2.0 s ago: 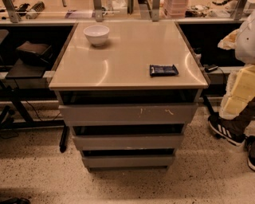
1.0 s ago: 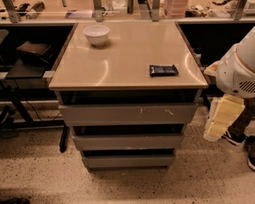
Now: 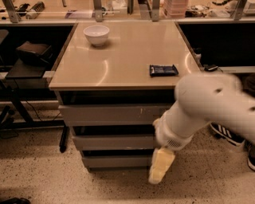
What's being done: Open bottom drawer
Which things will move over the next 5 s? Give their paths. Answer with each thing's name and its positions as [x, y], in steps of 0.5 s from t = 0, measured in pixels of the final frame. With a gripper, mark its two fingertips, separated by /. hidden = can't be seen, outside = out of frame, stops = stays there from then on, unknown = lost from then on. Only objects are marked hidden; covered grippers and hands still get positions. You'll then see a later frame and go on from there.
robot gripper with yellow fingers: [154, 181]/[154, 123] [135, 195]/[137, 145] [126, 198]/[130, 150] [127, 195]/[131, 147] [135, 191]/[139, 142] [140, 184]/[146, 137] [150, 178]/[159, 136] [161, 175]/[174, 136] [161, 176]/[174, 137] [155, 178]/[170, 145] [151, 179]/[165, 148]

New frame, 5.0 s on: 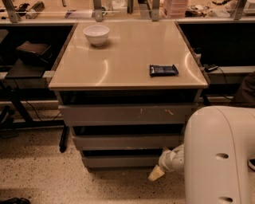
robot gripper with yellow fingers: [151, 179]/[165, 148] [151, 180]/[165, 150] [154, 178]/[168, 149] [153, 178]/[167, 149] [151, 179]/[166, 150] [150, 177]/[165, 151] [150, 176]/[164, 151] [148, 177]/[162, 152] [147, 178]/[160, 154] [143, 177]/[156, 154] [140, 177]/[151, 154]

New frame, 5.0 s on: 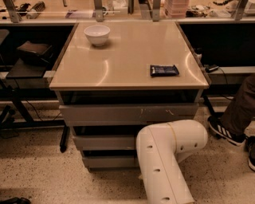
grey bottom drawer: [128, 158] [128, 158] [128, 159] [128, 160] [128, 161] [128, 162] [128, 164] [128, 165] stops
robot gripper with yellow fingers: [140, 177]/[151, 154] [142, 171]/[149, 156] [143, 166]/[147, 158] [143, 166]/[147, 160] [143, 167]/[147, 161] [144, 169]/[148, 161] [144, 172]/[149, 163] [145, 174]/[150, 164] [145, 174]/[150, 165] [145, 176]/[150, 167] [146, 178]/[151, 168]

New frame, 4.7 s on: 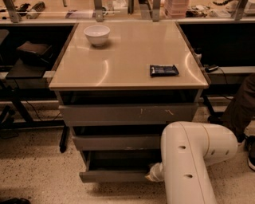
grey bottom drawer: [129, 167] [129, 167] [129, 168] [129, 169] [129, 169] [129, 171] [129, 173] [129, 175] [129, 177] stops
robot gripper with yellow fingers: [145, 177]/[150, 167] [146, 178]/[151, 169] [146, 180]/[151, 171] [146, 181]/[151, 173] [147, 182]/[151, 173] [147, 186]/[151, 177] [149, 190]/[152, 181] [150, 194]/[153, 185] [151, 197]/[154, 189] stops

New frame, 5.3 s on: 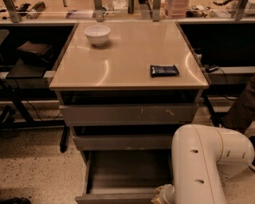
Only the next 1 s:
robot gripper with yellow fingers: [152, 200]/[155, 190] [153, 202]/[160, 185] [154, 202]/[164, 179]

